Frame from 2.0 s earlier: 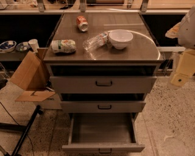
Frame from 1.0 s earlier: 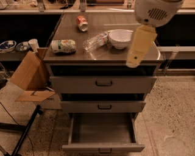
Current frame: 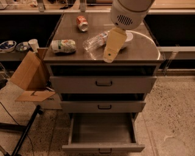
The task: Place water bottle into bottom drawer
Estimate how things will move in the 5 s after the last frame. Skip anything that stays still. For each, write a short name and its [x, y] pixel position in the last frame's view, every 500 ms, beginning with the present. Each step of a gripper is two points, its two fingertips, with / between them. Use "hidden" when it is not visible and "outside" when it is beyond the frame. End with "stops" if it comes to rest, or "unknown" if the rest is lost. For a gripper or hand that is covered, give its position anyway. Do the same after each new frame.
robot gripper with yellow fingers: [108, 61]/[113, 19] [108, 58]/[114, 18] [107, 53]/[115, 16] [101, 50]/[107, 16] [94, 48]/[99, 17] [92, 49]/[95, 21] [91, 50]/[94, 24] [91, 51]/[93, 27] [92, 53]/[93, 29] [92, 54]/[93, 31] [93, 55]/[94, 32]

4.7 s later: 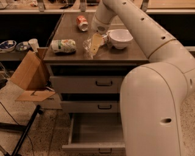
clear plastic water bottle: [97, 41] [97, 41] [97, 41] [100, 43] [101, 43] [102, 41] [102, 37] [102, 32] [103, 30] [104, 36] [107, 45]
white bowl: [121, 39] [121, 39] [121, 39] [122, 39] [124, 40] [125, 40] [127, 40] [127, 40] [127, 40] [127, 40] hidden
robot gripper with yellow fingers: [92, 55]/[93, 32] [93, 55]/[94, 33] [94, 56]/[95, 34] [94, 57]/[95, 37] [95, 56]/[95, 37] [95, 54]/[95, 35] [96, 49]/[95, 30] [96, 43]/[95, 25] [97, 41]/[96, 22] [97, 47]/[97, 26] [98, 56]/[98, 35]

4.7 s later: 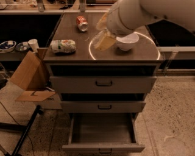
clear plastic water bottle: [105, 37] [108, 48] [109, 63] [110, 75] [110, 80] [110, 84] [110, 88] [109, 87] [108, 89] [107, 95] [106, 105]
robot gripper with yellow fingers: [97, 49]/[97, 28] [98, 60]/[99, 39] [99, 75]/[100, 53] [100, 86]/[101, 66] [100, 86]/[101, 72] [99, 87]/[100, 75] [98, 87]/[99, 79] [99, 83]/[99, 76] [98, 83]/[99, 77] [98, 87]/[98, 82] [97, 97]/[98, 92]

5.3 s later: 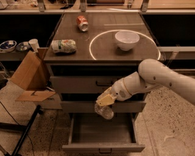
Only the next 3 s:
clear plastic water bottle: [104, 111] [102, 114] [101, 117] [100, 118] hidden hidden hidden
robot gripper with yellow fingers: [97, 103]/[98, 99] [97, 107]/[97, 103] [97, 111]/[97, 108] stops

